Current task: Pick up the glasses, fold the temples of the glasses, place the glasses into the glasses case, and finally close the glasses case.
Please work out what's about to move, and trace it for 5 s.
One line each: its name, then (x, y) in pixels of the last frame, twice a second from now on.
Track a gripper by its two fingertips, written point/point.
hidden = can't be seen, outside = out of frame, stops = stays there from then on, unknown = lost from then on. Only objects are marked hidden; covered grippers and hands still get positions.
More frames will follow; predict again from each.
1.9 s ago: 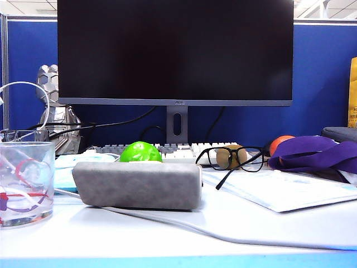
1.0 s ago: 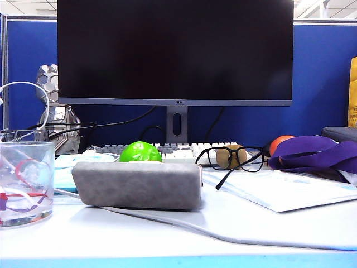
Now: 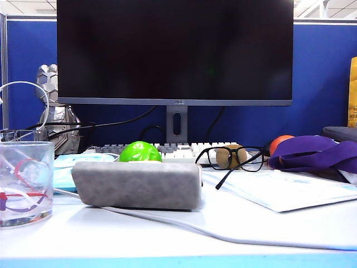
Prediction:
black-framed glasses: (231, 161) (231, 161) (231, 161) (231, 161) (227, 157) (203, 126) (178, 70) (155, 10) hidden hidden hidden
robot's right gripper: outside (232, 48)/(233, 48) (222, 117)/(235, 115) (225, 147)/(235, 144) (230, 156)/(231, 155) (213, 133)/(215, 133) (180, 66)/(181, 68) outside outside outside outside

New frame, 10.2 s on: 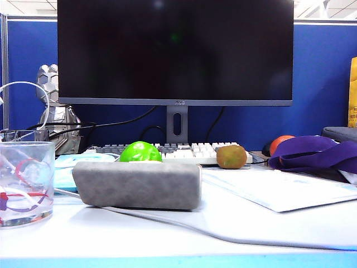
black-framed glasses: hidden (140, 25) (166, 83) (165, 129) (143, 157) (139, 163) (138, 176) (128, 176) (128, 178) (137, 178) (141, 181)
robot's right gripper: outside (137, 25)/(139, 27) (166, 81)/(168, 82) (157, 126)/(159, 126) (138, 154)/(140, 155) (132, 153)/(133, 154) (134, 176)/(136, 177) (123, 173)/(125, 174) (124, 180)/(126, 181) (124, 188)/(134, 192) (127, 159)/(137, 164)

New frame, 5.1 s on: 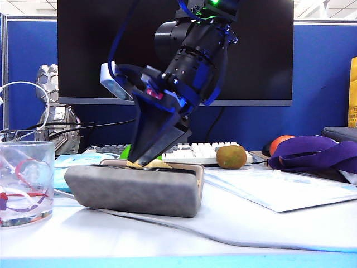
black-framed glasses: (142, 182) hidden hidden hidden hidden (148, 187) hidden hidden hidden hidden hidden
gray glasses case: (136, 188) (136, 189) (136, 189) (138, 185) (140, 182) (142, 182) (146, 180) (149, 179) stops
robot's left gripper: outside outside outside outside outside outside outside outside outside (115, 24)/(115, 24) (127, 93)/(127, 93)
robot's right gripper: (129, 162)/(140, 166) (134, 164)/(140, 165) (130, 171)/(137, 171) (141, 188)/(144, 187) (148, 186)/(150, 186) (152, 175)/(153, 174) (152, 189)/(154, 187) (150, 163)/(158, 159) (188, 142)/(188, 142) (186, 157)/(187, 158) (174, 173)/(175, 174)

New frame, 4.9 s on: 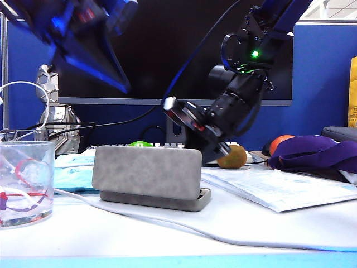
robot's left gripper: (128, 88)/(128, 88) (117, 111)/(117, 111) (117, 112)/(117, 112) (118, 115)/(118, 115) (133, 148)/(133, 148) (148, 152)/(148, 152) (152, 172)/(152, 172) (161, 173)/(161, 173) (168, 163)/(168, 163) (164, 158)/(164, 158) (161, 158)/(161, 158)
robot's right gripper: (176, 175)/(176, 175) (166, 173)/(166, 173) (157, 182)/(157, 183) (162, 173)/(163, 173) (169, 192)/(170, 193) (170, 194)/(170, 194) (170, 193)/(170, 194) (171, 193)/(172, 193) stops

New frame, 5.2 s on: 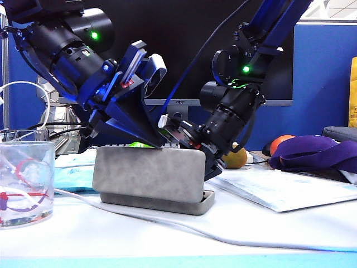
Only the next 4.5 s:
gray glasses case: (152, 180) (152, 180) (152, 180) (155, 189) (157, 194) stops
robot's left gripper: (161, 147)/(161, 147) (156, 149)/(156, 149) (155, 155)/(155, 155) (160, 172)/(160, 172) (171, 161)/(171, 161) (144, 54)/(144, 54) outside outside (11, 66)/(11, 66) (16, 145)/(16, 145)
robot's right gripper: (172, 195)/(173, 196) (172, 195)/(172, 195) (171, 194)/(171, 195) (171, 195)/(172, 195) (181, 176)/(182, 176) (206, 80)/(207, 80) outside outside outside outside

